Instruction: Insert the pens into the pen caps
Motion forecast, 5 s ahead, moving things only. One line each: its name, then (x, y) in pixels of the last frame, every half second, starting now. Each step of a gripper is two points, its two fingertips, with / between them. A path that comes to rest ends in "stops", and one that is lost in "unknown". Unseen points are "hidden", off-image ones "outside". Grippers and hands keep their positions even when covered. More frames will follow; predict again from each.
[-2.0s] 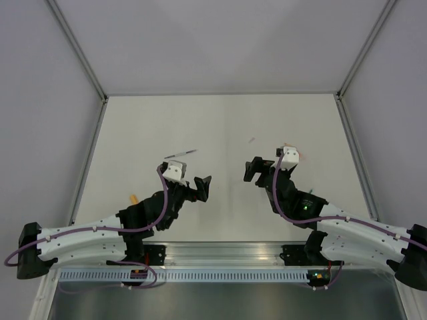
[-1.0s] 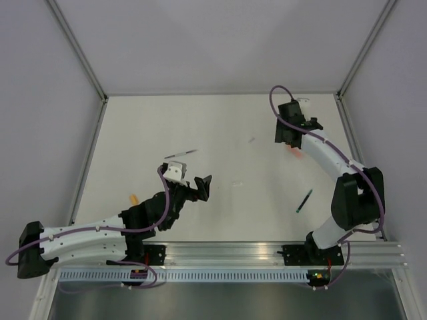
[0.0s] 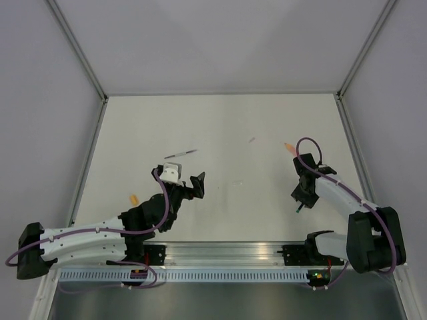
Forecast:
green pen: (304, 201) (288, 188) (271, 175) (255, 166) (235, 187) (223, 198) (223, 197) (220, 200) (219, 200) (219, 197) (221, 193)
robot's left gripper: (179, 167)/(203, 171) (178, 167)/(202, 171) (200, 173)/(220, 185) (218, 185)/(235, 201) (212, 181)/(224, 195) (217, 186)/(227, 197) (224, 192)/(230, 199) (221, 190)/(227, 197) (225, 194)/(225, 194) (220, 193)/(220, 193) (221, 192)/(225, 198)
robot's right gripper: (298, 201)/(305, 206) (301, 202)/(301, 202) (285, 162)/(285, 162) (254, 170)/(254, 170) (233, 192)/(233, 192) (223, 203)/(223, 203) (222, 202)/(222, 202) (220, 205)/(220, 205) (218, 209)/(220, 201) (215, 210)/(215, 210) (219, 205)/(219, 205)

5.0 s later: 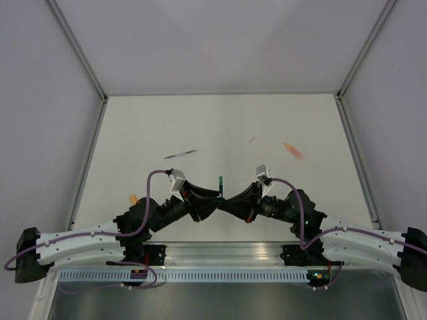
green pen: (221, 193) (218, 196) (217, 195) (185, 178) (174, 175) (171, 175) (170, 175) (169, 175) (168, 175) (172, 176) (184, 179)
robot's left gripper: (221, 192)/(225, 198) (223, 194)/(224, 197) (222, 194)/(222, 194) (185, 174)/(185, 174) (179, 172)/(179, 172) (175, 172)/(175, 172) (175, 172)/(175, 172) (174, 172)/(174, 172) (173, 172)/(173, 172) (174, 172)/(174, 172) (186, 176)/(186, 176)
robot's right gripper: (219, 205)/(219, 205) (216, 208)/(216, 208) (215, 210)/(219, 200) (231, 175)/(244, 174) (232, 181)/(239, 185) (239, 180)/(245, 187) (236, 178)/(242, 185) (237, 179)/(239, 182) (236, 176)/(237, 177) (238, 176)/(240, 177) (246, 181)/(248, 182)

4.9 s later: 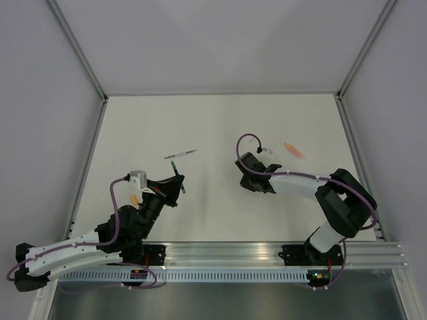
green pen: (178, 177) (207, 191) (222, 206) (220, 206) (218, 207) (217, 206) (217, 206) (217, 206) (215, 207) stops
clear pen cap: hidden hidden (242, 153) (237, 165) (230, 175) (226, 178) (222, 180) (219, 182) (217, 186) (217, 189) (215, 190)
robot's left gripper: (183, 175)/(183, 175) (210, 188)/(210, 188) (227, 207)/(227, 207) (226, 206)/(226, 206) (224, 207)/(224, 207) (223, 207)/(223, 207) (223, 207)/(223, 207) (222, 206)/(222, 206) (221, 207)/(221, 207) stops
robot's right gripper: (245, 183)/(247, 183) (242, 163)/(244, 163) (242, 154)/(243, 154) (238, 165)/(238, 164) (229, 176)/(229, 174) (223, 180)/(223, 178) (222, 181)/(222, 179) (219, 183)/(219, 182) (217, 188)/(217, 186) (216, 190)/(216, 189) (215, 196)/(215, 189)

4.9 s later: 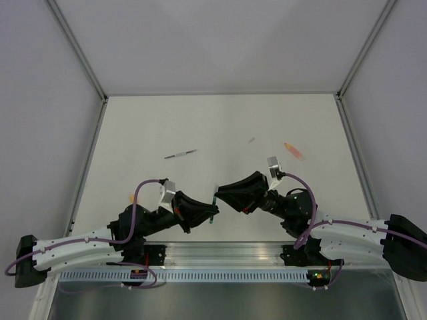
clear pen cap: (216, 191) (213, 187) (217, 187) (217, 188) (219, 189) (219, 190) (222, 194) (222, 191) (219, 185) (217, 182) (216, 182)
robot's right gripper: (215, 193)/(215, 189) (221, 202)/(223, 184) (215, 172)/(222, 159) (213, 176)/(217, 168) (212, 178)/(215, 173) (213, 179)/(213, 179) (212, 186)/(212, 186) (213, 204)/(213, 204) (221, 202)/(222, 200) (220, 195)/(227, 181) (213, 186)/(221, 172)

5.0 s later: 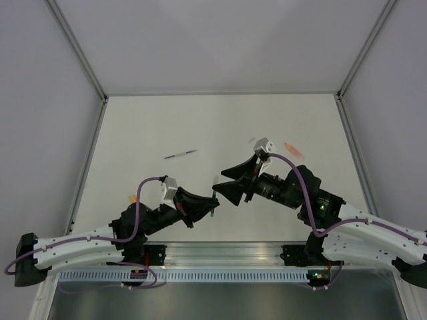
green pen: (214, 201) (214, 201) (214, 202) (213, 203) (215, 202) (216, 200) (216, 200) (217, 200) (235, 196) (247, 192) (246, 190)
robot's left gripper: (219, 201)/(219, 201) (219, 201)/(219, 201) (218, 202)/(218, 202) (218, 204)/(218, 204) (220, 202)/(220, 202) (221, 200)/(221, 200) (221, 199)/(221, 199) (217, 197)/(218, 199) (203, 182)/(216, 200) (171, 175)/(189, 180) (170, 175)/(190, 179)
robot's right gripper: (213, 185)/(221, 172) (211, 181)/(214, 174) (213, 183)/(213, 183) (213, 185)/(213, 185) (215, 184)/(215, 184) (217, 183)/(217, 183) (214, 184)/(214, 184) (216, 179)/(216, 179) (240, 162)/(240, 162) (245, 173)/(245, 173) (245, 171)/(248, 171)

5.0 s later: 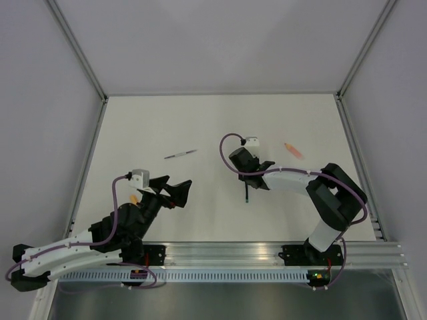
robot's left gripper: (170, 175)/(190, 179) (172, 176)/(193, 180) (175, 162)/(197, 162) (130, 170)/(143, 153) (121, 191)/(130, 172) (126, 203)/(134, 187) (128, 199)/(135, 188) (144, 191)/(145, 189) (164, 189)/(165, 188) (143, 180)/(152, 165) (141, 203)/(140, 184)
robot's right gripper: (245, 171)/(248, 171) (242, 169)/(247, 169) (229, 170)/(240, 170) stops

